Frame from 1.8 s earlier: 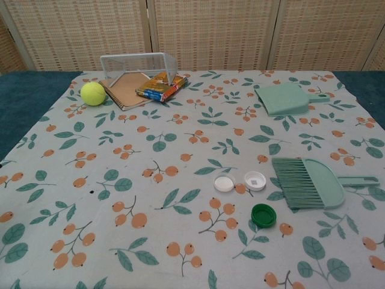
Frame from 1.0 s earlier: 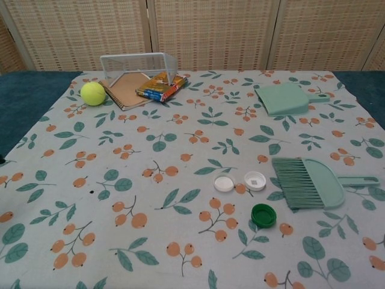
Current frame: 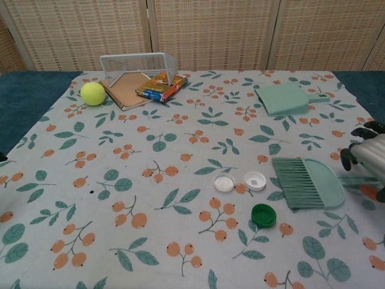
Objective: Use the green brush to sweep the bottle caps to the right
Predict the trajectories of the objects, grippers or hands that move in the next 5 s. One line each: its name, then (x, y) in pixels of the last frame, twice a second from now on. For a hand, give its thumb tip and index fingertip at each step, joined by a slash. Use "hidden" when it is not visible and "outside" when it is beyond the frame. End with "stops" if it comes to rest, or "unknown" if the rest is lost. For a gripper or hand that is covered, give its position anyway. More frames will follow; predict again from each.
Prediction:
green hand brush: (318, 183) (319, 184) (321, 182) (324, 160) (290, 154) (244, 166) (226, 185) (261, 177) (318, 165) (383, 155) (353, 134)
plain white bottle cap: (224, 183) (224, 183) (224, 183) (224, 183) (224, 183) (224, 183) hidden hidden hidden hidden (374, 160)
white bottle cap with printed code: (255, 181) (255, 181) (255, 181) (255, 181) hidden hidden (255, 181) hidden hidden hidden (381, 172)
green bottle cap: (263, 216) (263, 216) (263, 216) (263, 216) (263, 216) (263, 216) (263, 216) (269, 218) (272, 219) stops
left robot hand: (0, 186)/(7, 158) (0, 186)/(7, 159) (0, 186)/(6, 159) (0, 186)/(6, 158) (0, 184)/(5, 156) (0, 182)/(4, 154) outside outside (0, 187)/(7, 161) (0, 193)/(10, 166) (0, 193)/(12, 166)
right robot hand: (362, 188)/(348, 169) (359, 190)/(350, 176) (359, 190)/(351, 177) (367, 165)/(358, 150) (332, 143)/(319, 129) (282, 146)/(267, 134) (257, 169)/(244, 155) (290, 163)/(277, 150) (350, 152)/(337, 138) outside (384, 121)/(384, 110)

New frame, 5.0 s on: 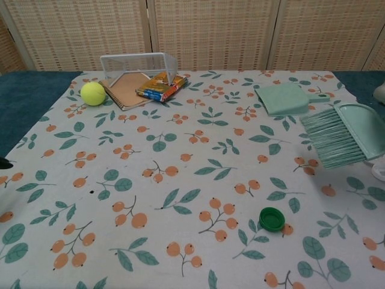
green hand brush: (353, 134) (266, 184) (281, 201) (320, 194) (367, 182) (384, 163) (372, 157) (336, 142) (296, 178) (330, 217) (355, 225)
plain white bottle cap: (374, 160) hidden hidden hidden hidden hidden hidden hidden hidden (344, 156) (344, 157)
white bottle cap with printed code: (381, 172) hidden hidden hidden hidden hidden hidden hidden hidden (355, 167) (356, 168)
green bottle cap: (272, 219) (272, 219) hidden hidden hidden hidden hidden (373, 181) (372, 181) hidden (372, 180)
left robot hand: (0, 193)/(12, 166) (0, 190)/(8, 163) (0, 190)/(8, 162) (0, 193)/(10, 166) (0, 198)/(13, 172) (0, 205)/(17, 179) (0, 203)/(16, 177) (0, 199)/(14, 172) stops
right robot hand: (384, 121)/(384, 110) (313, 164)/(297, 151) (319, 180)/(304, 166) (353, 174)/(344, 159) (384, 164)/(384, 149) outside (384, 132)/(384, 122) (375, 114)/(359, 102) (333, 155)/(319, 141) (369, 207)/(354, 193) (384, 215)/(372, 200)

